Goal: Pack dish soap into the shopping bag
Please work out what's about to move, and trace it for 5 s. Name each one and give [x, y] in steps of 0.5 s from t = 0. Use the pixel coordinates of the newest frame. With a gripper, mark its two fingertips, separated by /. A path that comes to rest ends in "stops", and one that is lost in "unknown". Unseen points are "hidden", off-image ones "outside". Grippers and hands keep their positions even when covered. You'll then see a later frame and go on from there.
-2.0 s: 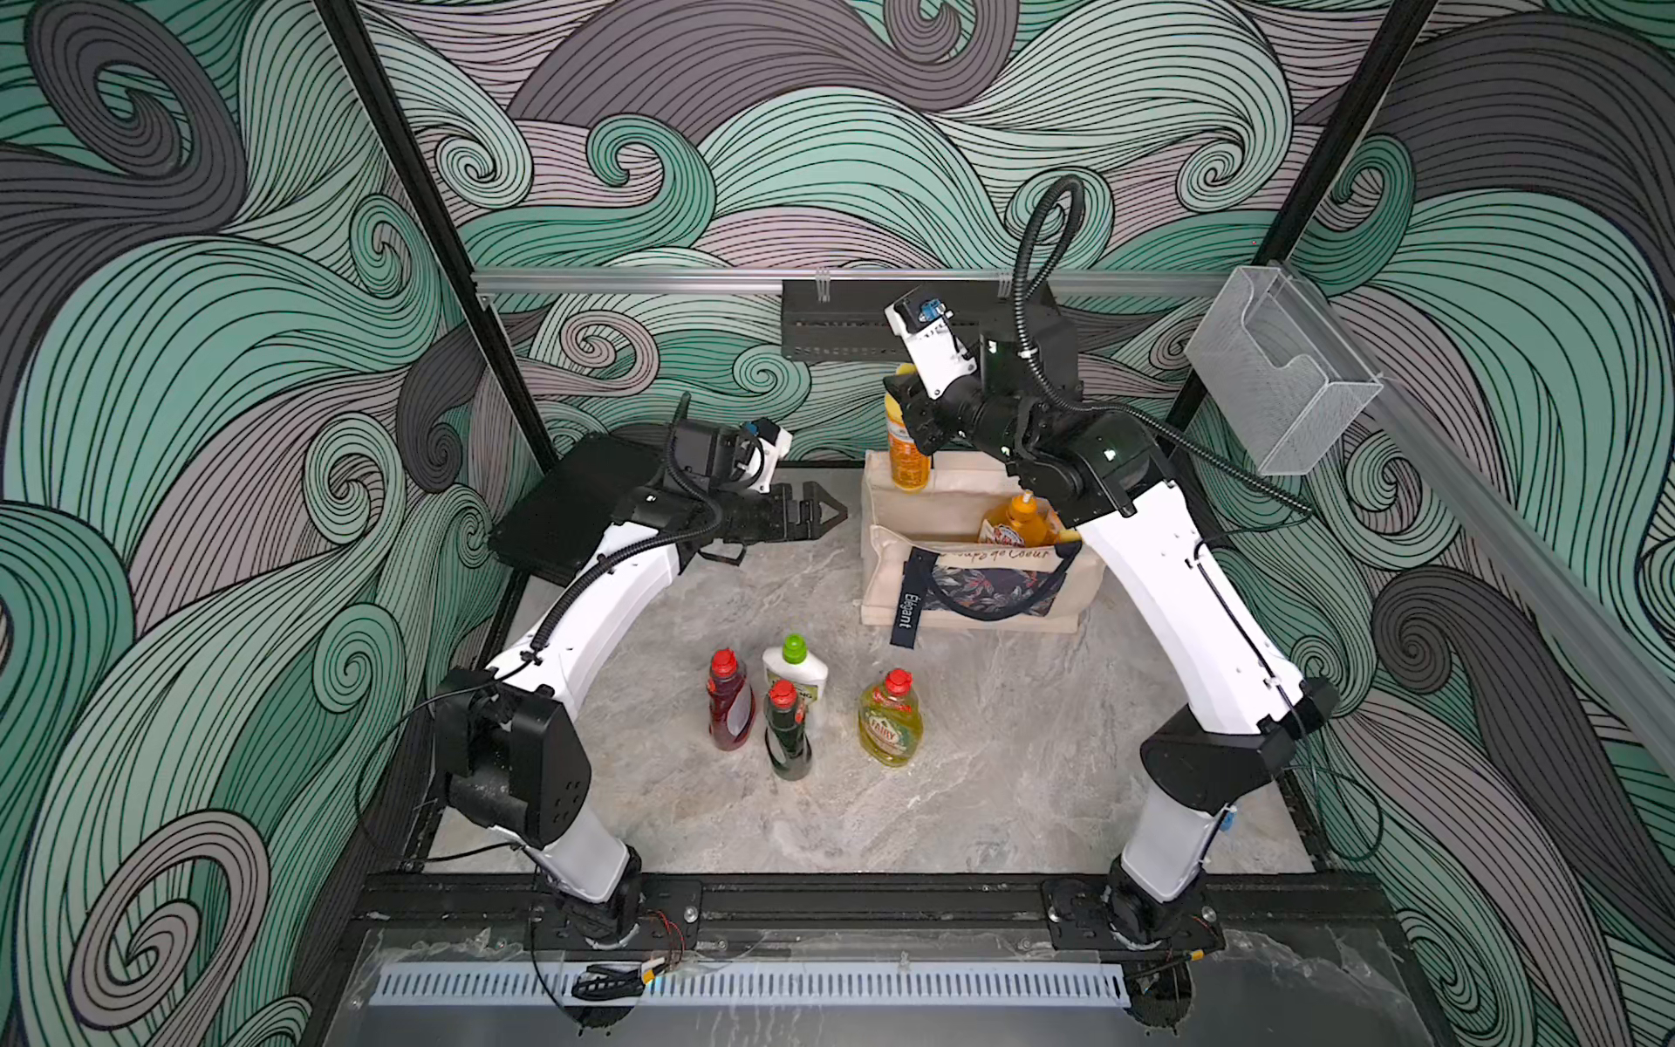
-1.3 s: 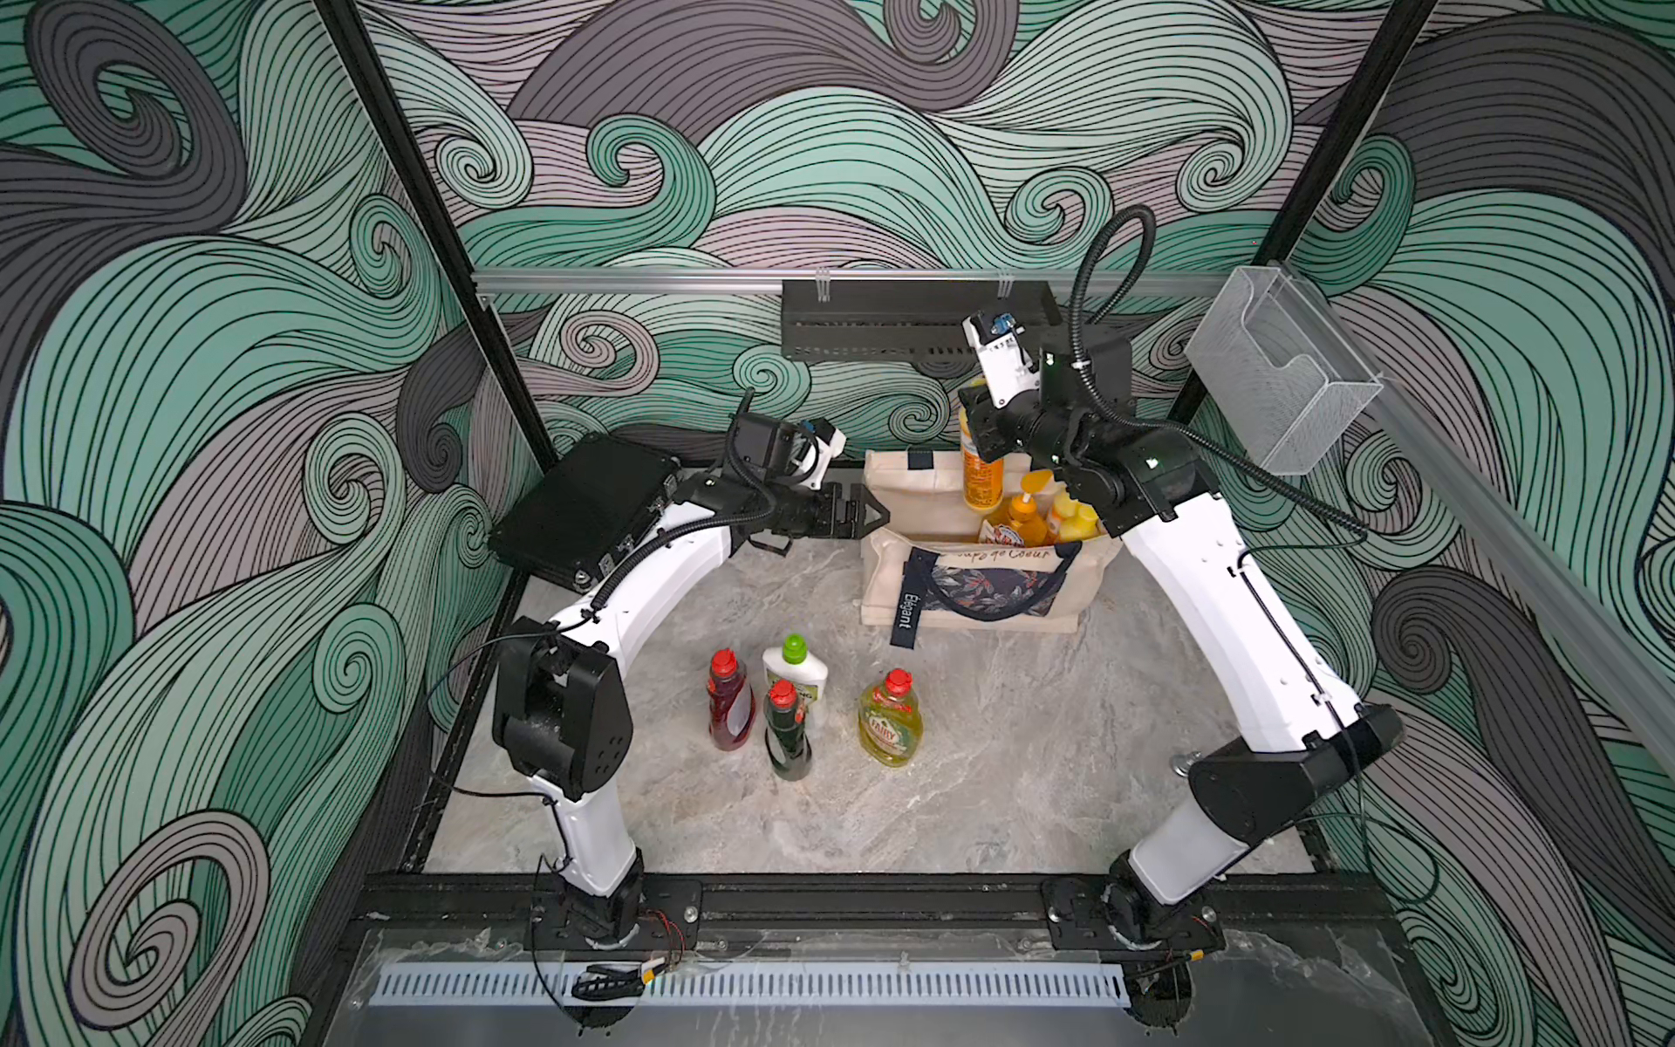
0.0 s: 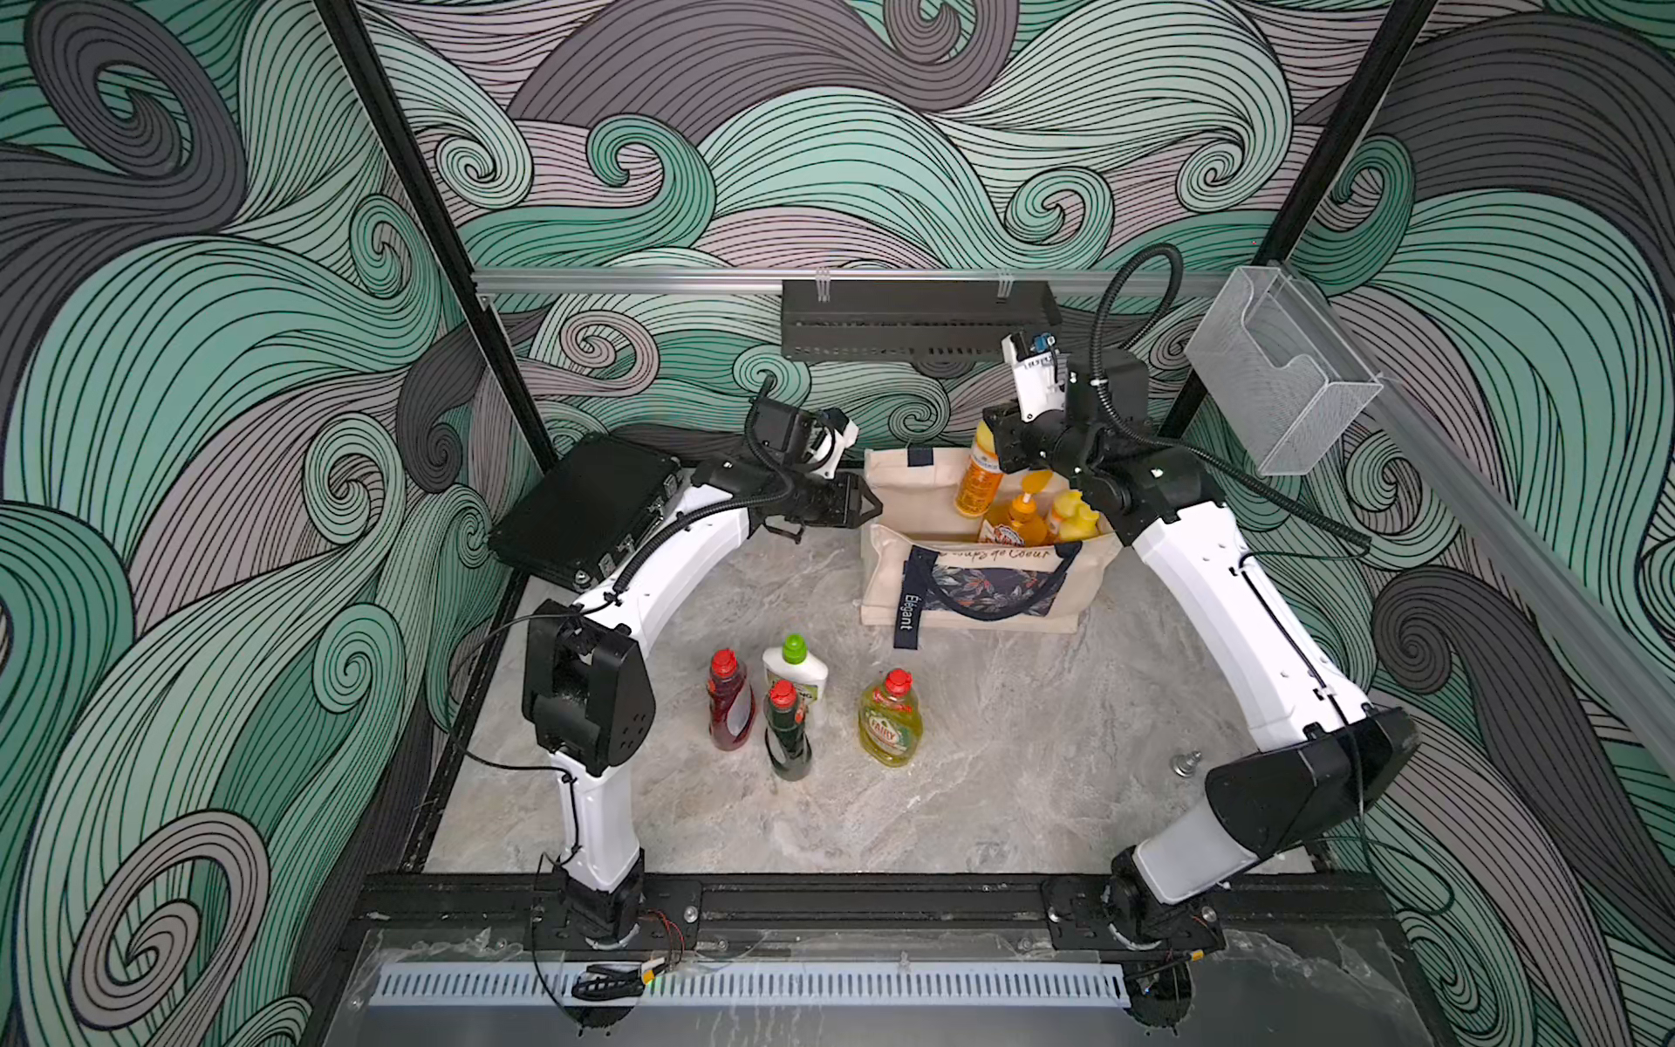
orange soap bottle with yellow cap: [981, 469] [976, 486] [976, 500] [974, 518] [974, 513] [974, 510] [975, 515] stops
robot's left gripper: [860, 509]/[882, 509] [867, 505]/[881, 505] [868, 507]/[881, 507] [869, 507]/[880, 507] [871, 503]/[881, 503] [870, 492]/[884, 493] [860, 469]/[895, 472] [866, 488]/[882, 489] stops
robot's right gripper: [990, 412]/[1009, 406] [986, 429]/[1005, 423] [981, 440]/[999, 433] [977, 455]/[994, 449] [984, 461]/[1001, 455] [985, 461]/[1002, 455] [982, 470]/[999, 465] [979, 480]/[996, 474] [976, 473]/[992, 467] stops

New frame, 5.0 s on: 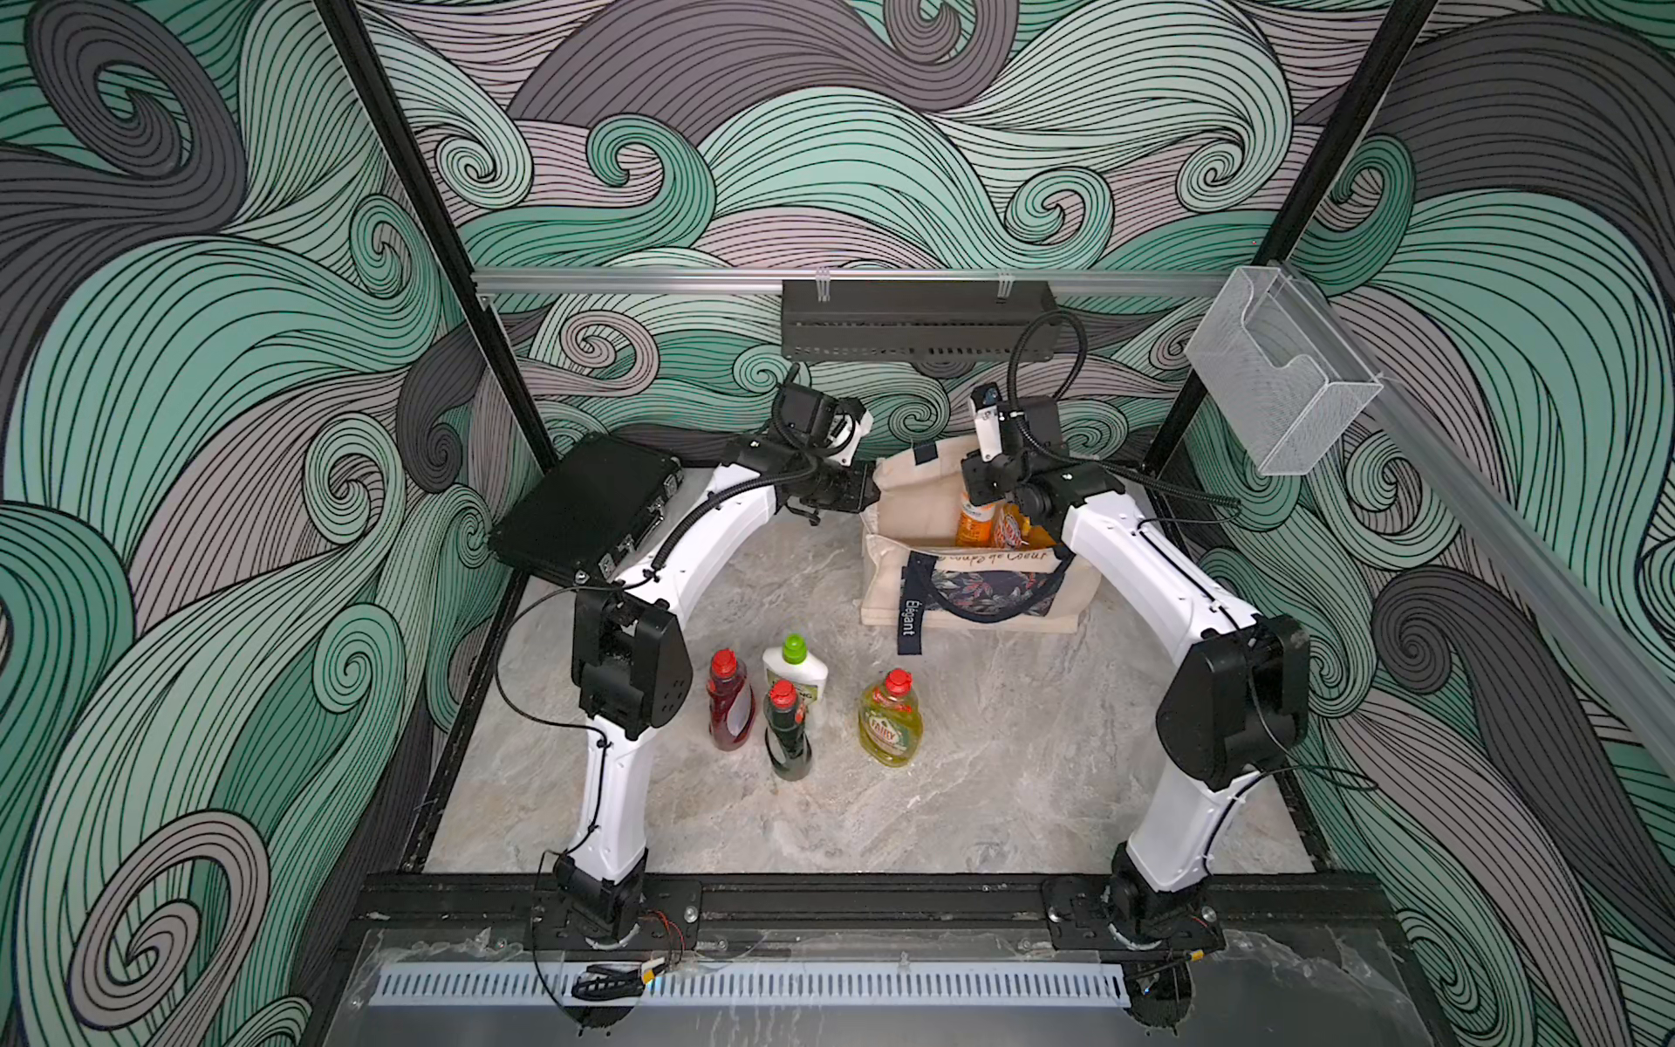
robot's left gripper: [872, 495]/[879, 495] [872, 495]/[880, 496] [870, 495]/[885, 496] [866, 482]/[888, 484] [844, 468]/[882, 471] [776, 508]/[829, 506] [755, 518]/[806, 513] stops
robot's right gripper: [974, 463]/[991, 458] [975, 472]/[991, 467] [976, 467]/[1011, 458] [970, 443]/[1010, 433] [972, 437]/[1018, 422] [972, 502]/[1024, 476] [939, 671]/[979, 623] [905, 725]/[941, 675] [883, 710]/[912, 673] [889, 700]/[905, 680] [890, 697]/[903, 680]

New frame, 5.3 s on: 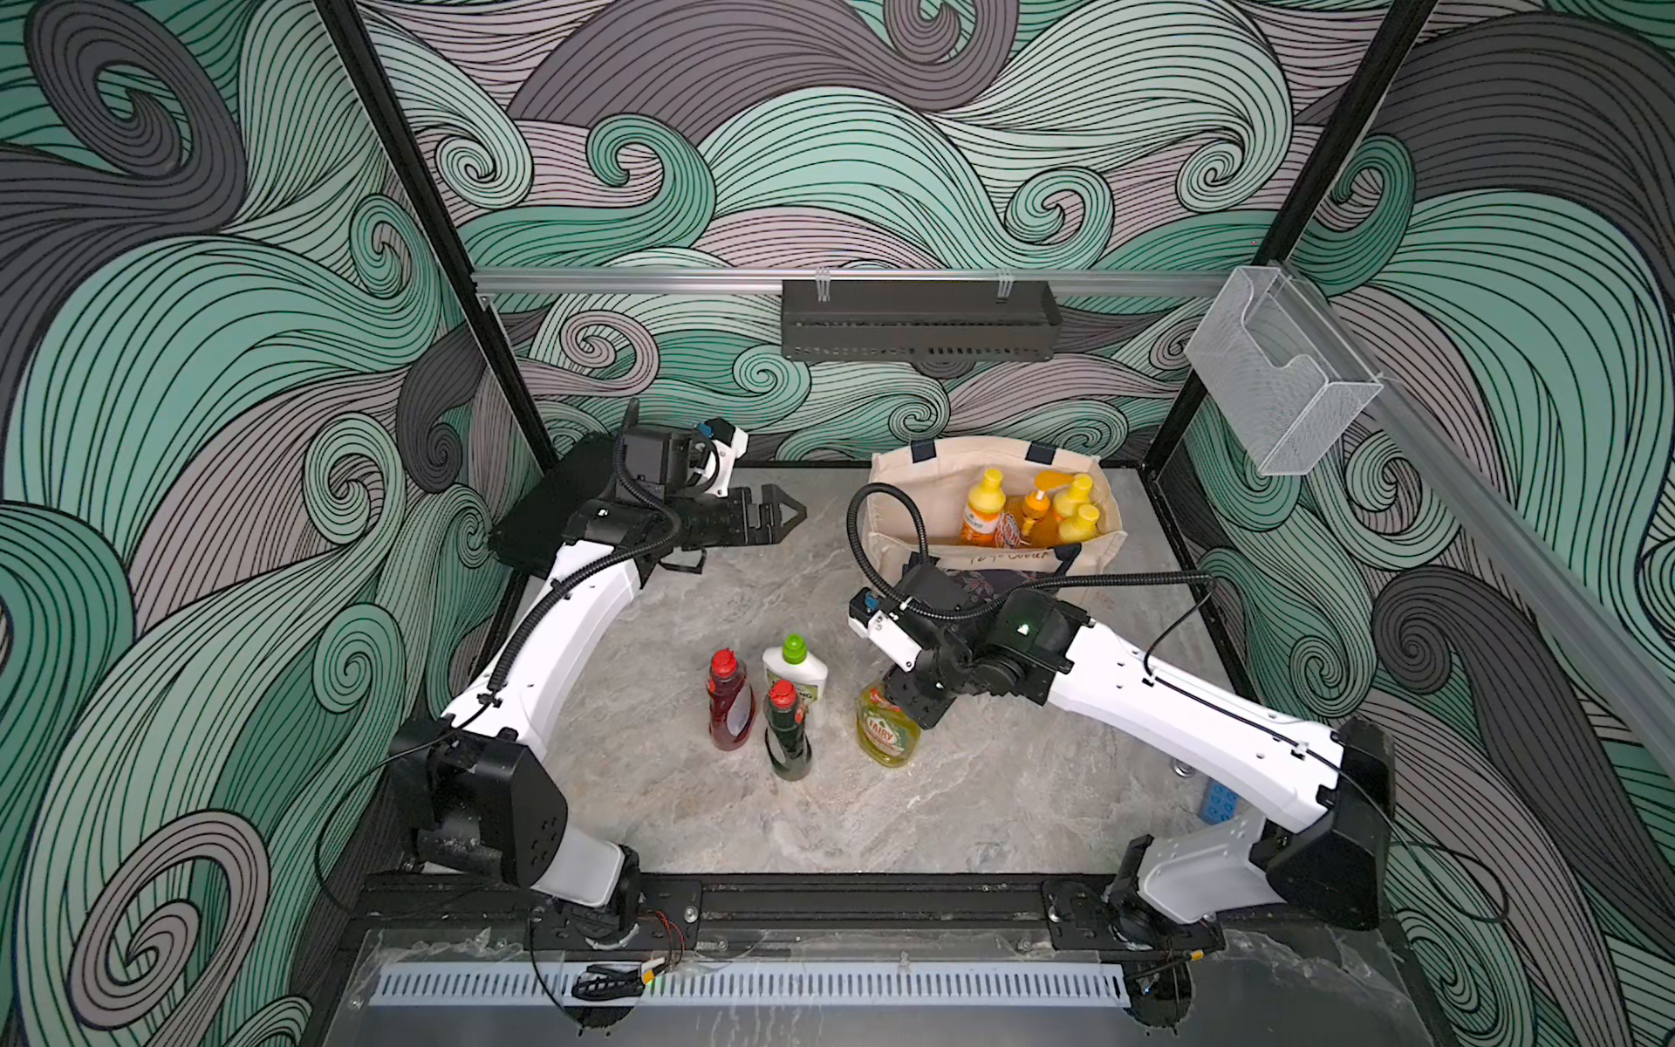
yellow-green soap bottle with red cap: [890, 720] [906, 702] [922, 670] [934, 618] [926, 584] [939, 568] [950, 549] [959, 528] [966, 502] stops
robot's left gripper: [751, 518]/[802, 512] [756, 519]/[806, 513] [775, 526]/[825, 523] [813, 514]/[862, 515] [824, 509]/[874, 509] [841, 512]/[876, 511] [859, 508]/[877, 508] [866, 512]/[879, 513] [874, 519]/[881, 520] stops
robot's right gripper: [891, 695]/[905, 679] [906, 687]/[920, 672] [927, 651]/[941, 636] [941, 592]/[957, 577] [937, 551]/[954, 537] [950, 532]/[967, 518] [965, 515]/[983, 502] [976, 486]/[995, 474] [978, 460]/[997, 450] [975, 443]/[994, 434] [976, 442]/[994, 433]

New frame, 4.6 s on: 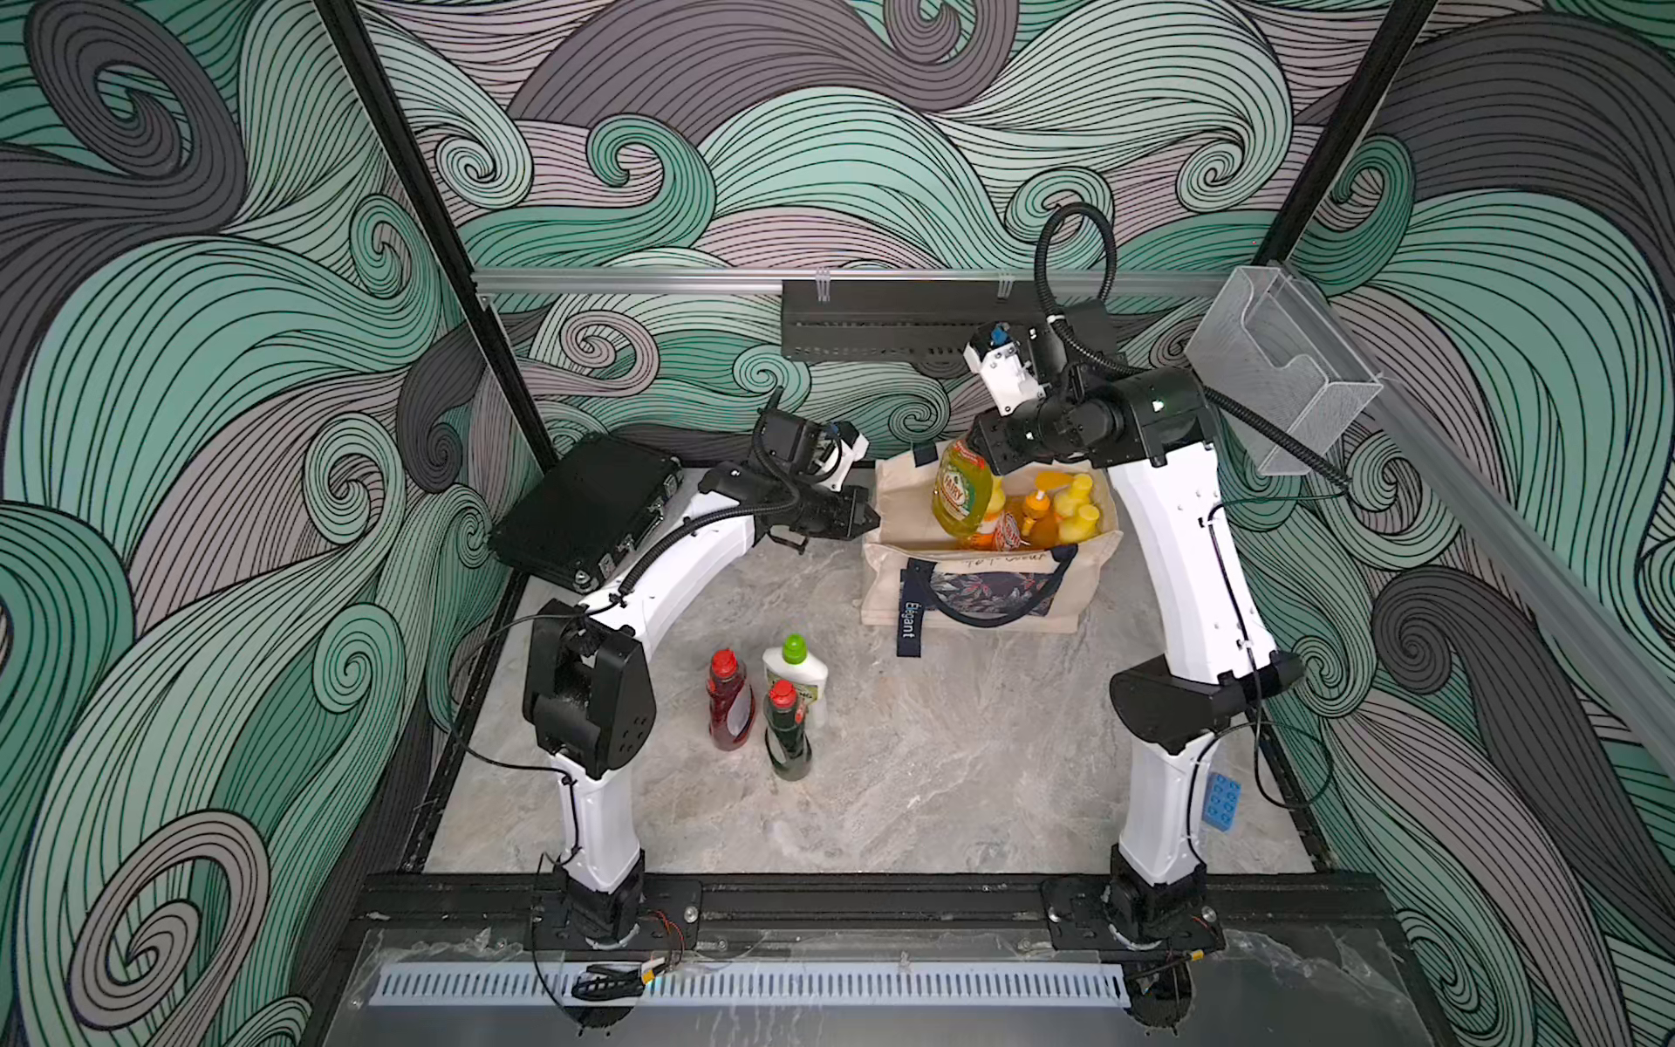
yellow-green soap bottle with red cap: [963, 487] [963, 502] [972, 518] [982, 531] [986, 551] [987, 561] hidden hidden hidden [984, 563] [984, 563]
robot's right gripper: [974, 441]/[993, 432] [973, 450]/[991, 441] [976, 472]/[993, 462] [992, 497]/[1009, 487] [992, 520]/[1009, 510] [991, 534]/[1007, 524] [990, 536]/[1006, 527] [983, 538]/[998, 529] [983, 537]/[998, 528] [984, 533]/[1007, 521] [988, 517]/[1017, 503]

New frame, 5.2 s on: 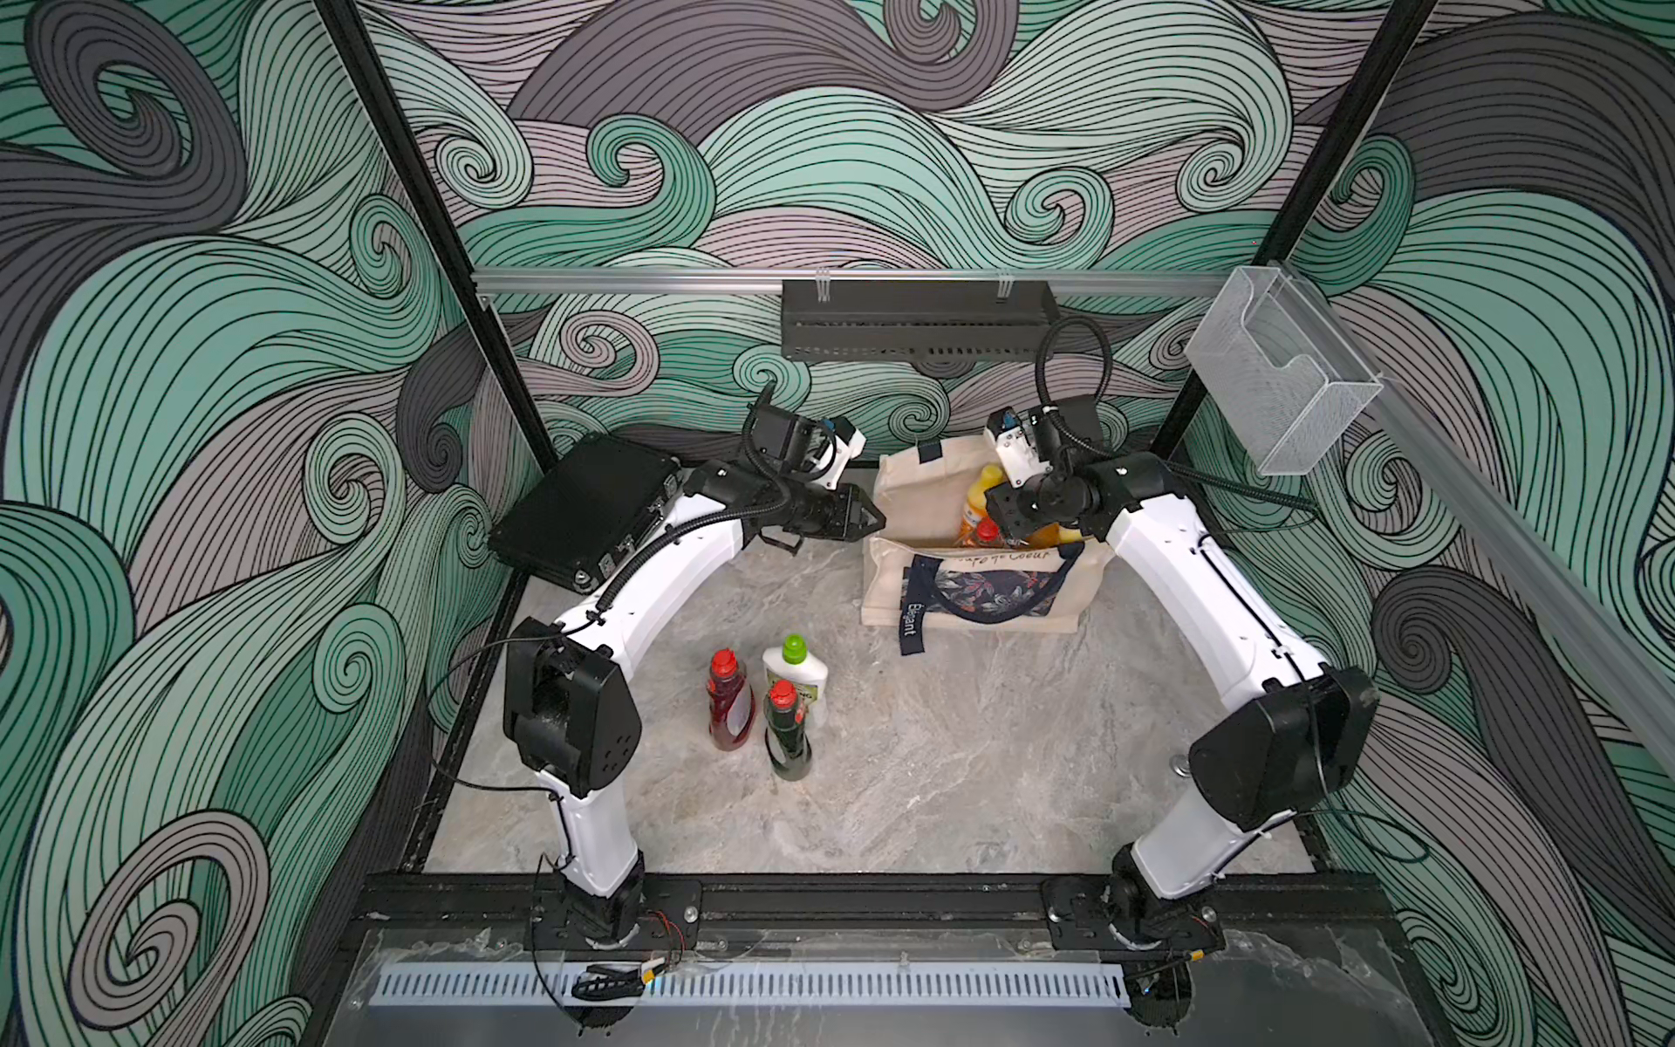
white soap bottle with green cap: [796, 678] [796, 678] [796, 678] [796, 678] [796, 678] [796, 678] [796, 678] [799, 676] [806, 675] [835, 665] [873, 623]
robot's left gripper: [866, 521]/[883, 521] [773, 515]/[799, 513] [712, 523]/[757, 515] [699, 516]/[751, 507] [695, 516]/[747, 506] [699, 516]/[750, 506] [702, 515]/[752, 506] [705, 515]/[754, 506] [711, 515]/[758, 506] [724, 517]/[769, 508] [739, 519]/[782, 511]
robot's right gripper: [990, 510]/[1024, 495] [971, 513]/[1014, 487] [884, 651]/[914, 609] [808, 662]/[833, 624] [787, 656]/[810, 623] [782, 660]/[802, 631] [782, 660]/[797, 638] [781, 656]/[794, 639] [792, 652]/[805, 635] [820, 648]/[833, 631] [859, 592]/[874, 578]

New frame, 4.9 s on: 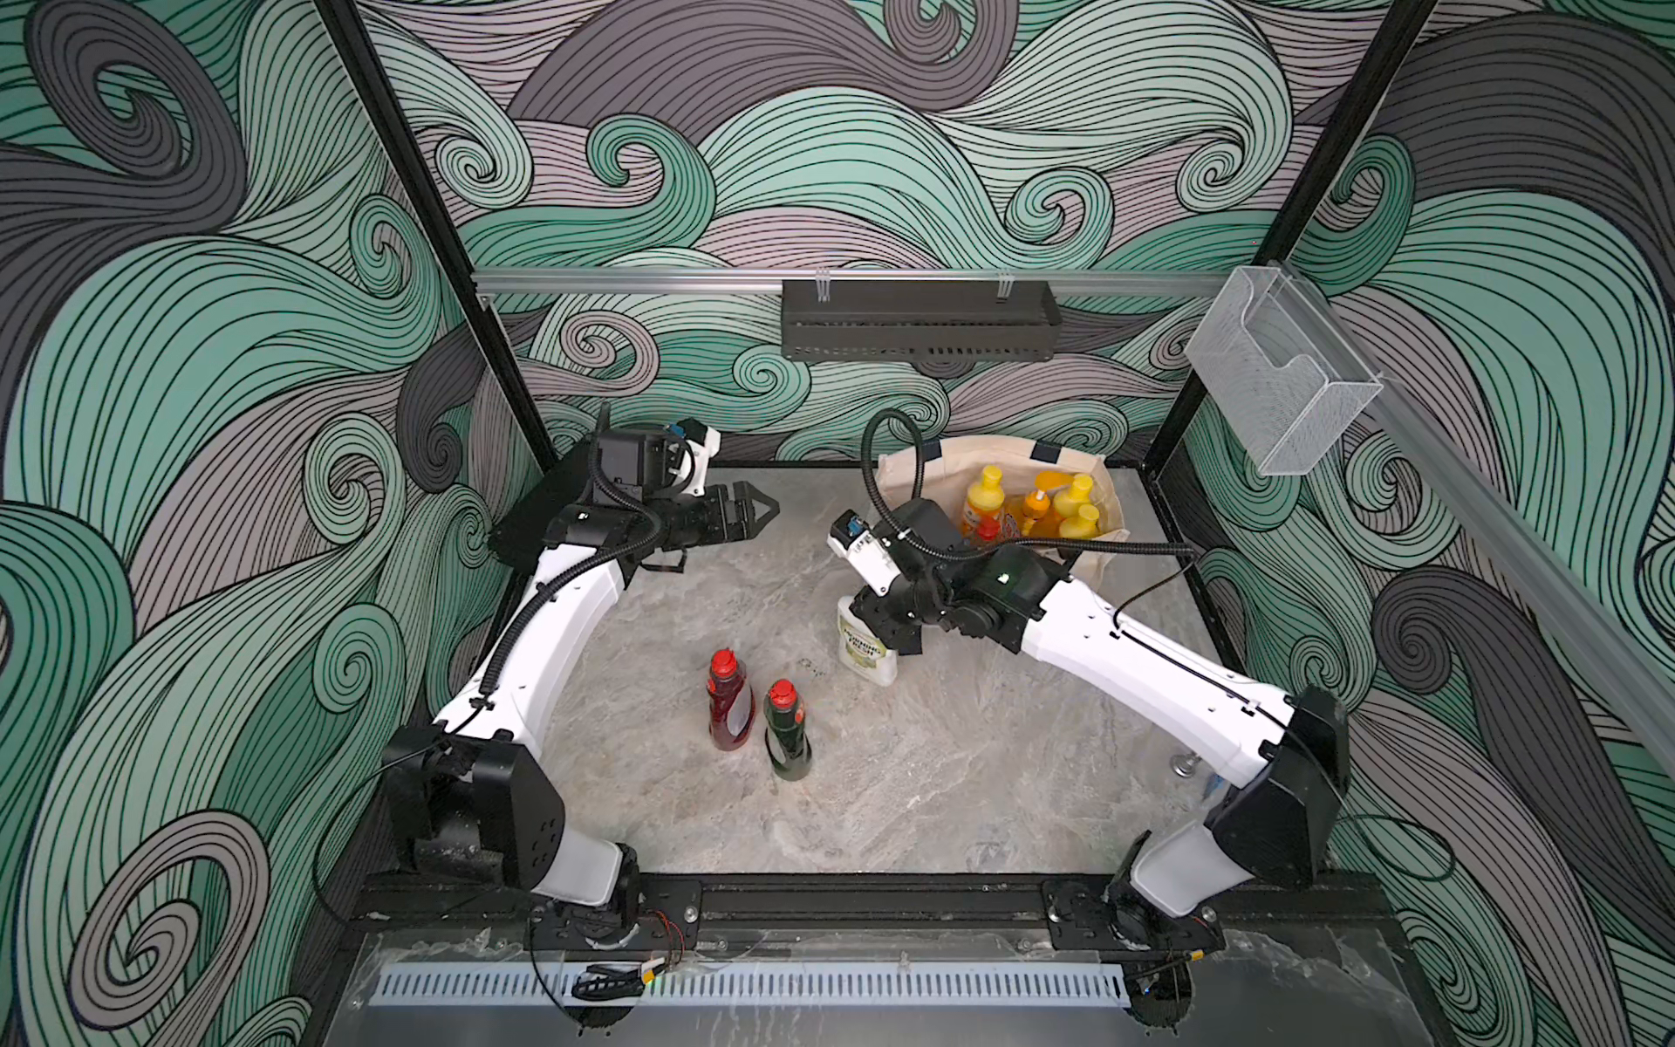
white soap bottle with green cap: [869, 636] [890, 569] [909, 536] [925, 516] [941, 495] [953, 477] [949, 472] [935, 489] [939, 506] [942, 515] [940, 521]
robot's left gripper: [734, 516]/[777, 508] [754, 525]/[796, 518] [777, 513]/[820, 508] [802, 513]/[845, 510] [825, 518]/[868, 517] [840, 509]/[879, 509] [850, 509]/[881, 509] [860, 509]/[875, 509] [866, 509]/[872, 509] stops
robot's right gripper: [855, 609]/[869, 594] [883, 529]/[900, 514] [905, 489]/[923, 474] [920, 466]/[939, 451] [934, 443]/[953, 430] [938, 428]/[958, 417] [941, 418]/[960, 410] [923, 445]/[941, 437] [946, 455]/[964, 448] [943, 473]/[959, 465] [939, 490]/[956, 483]

